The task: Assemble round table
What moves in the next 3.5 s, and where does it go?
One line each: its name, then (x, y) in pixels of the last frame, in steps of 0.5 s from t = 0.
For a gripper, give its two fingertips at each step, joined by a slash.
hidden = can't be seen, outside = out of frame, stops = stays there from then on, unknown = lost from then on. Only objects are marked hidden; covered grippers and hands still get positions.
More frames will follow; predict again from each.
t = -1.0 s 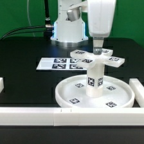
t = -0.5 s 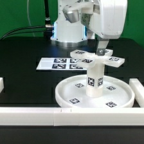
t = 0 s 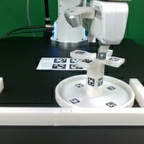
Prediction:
white cross-shaped table base: (97, 58) (96, 58) (95, 58) (94, 58) (93, 58) (95, 58) (98, 57) (98, 58)
white cylindrical table leg: (95, 79) (94, 78) (93, 78) (92, 78) (92, 78) (93, 78) (96, 78) (96, 78)
white round tabletop: (95, 93) (94, 93) (93, 92) (92, 92) (91, 92) (93, 92) (96, 92) (96, 92)
gripper: (100, 58)/(92, 50) (99, 61)/(91, 53) (98, 61)/(92, 55) (96, 61)/(91, 55) (89, 60)/(95, 55) (87, 59)/(100, 56) (88, 58)/(106, 57) (85, 46)/(111, 44)

